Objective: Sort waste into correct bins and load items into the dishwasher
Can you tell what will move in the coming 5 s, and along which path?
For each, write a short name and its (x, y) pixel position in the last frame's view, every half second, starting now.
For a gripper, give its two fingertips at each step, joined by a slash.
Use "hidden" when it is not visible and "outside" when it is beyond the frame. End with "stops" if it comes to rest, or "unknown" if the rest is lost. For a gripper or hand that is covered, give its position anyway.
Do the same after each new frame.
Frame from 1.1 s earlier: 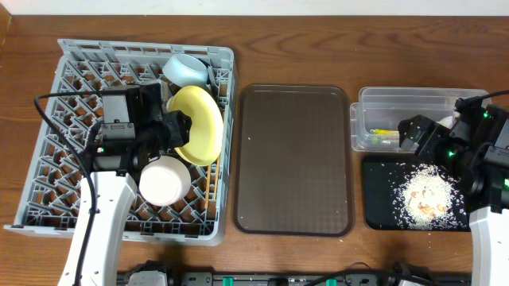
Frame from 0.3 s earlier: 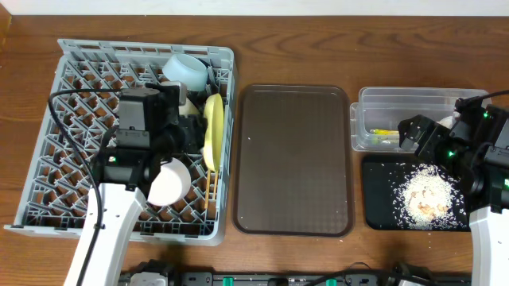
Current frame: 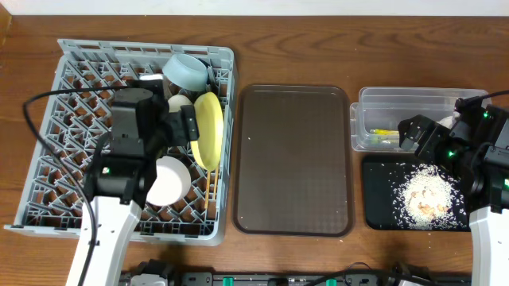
robot's left gripper: (152, 112)/(191, 109) (145, 113)/(185, 108) (145, 113)/(185, 108) (145, 113)/(185, 108) (145, 113)/(186, 108) (145, 113)/(186, 108) (145, 113)/(186, 108) (145, 113)/(186, 108) (145, 113)/(186, 108) (144, 114)/(185, 109) (101, 159)/(149, 150)
robot's right gripper: (401, 124)/(437, 142) (401, 124)/(437, 142) (401, 124)/(437, 142) (405, 126)/(442, 143) (404, 129)/(456, 127) (389, 163)/(448, 148) (368, 160)/(413, 150) (362, 167)/(404, 159) stops

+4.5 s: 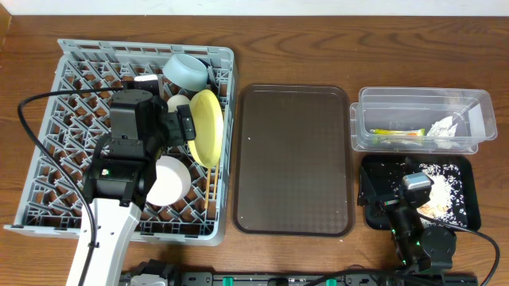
robot's left gripper: (144, 114)/(185, 109) (101, 159)/(149, 150) (114, 202)/(160, 197) (107, 155)/(156, 157) (140, 152)/(178, 152) (149, 162)/(187, 161) stops

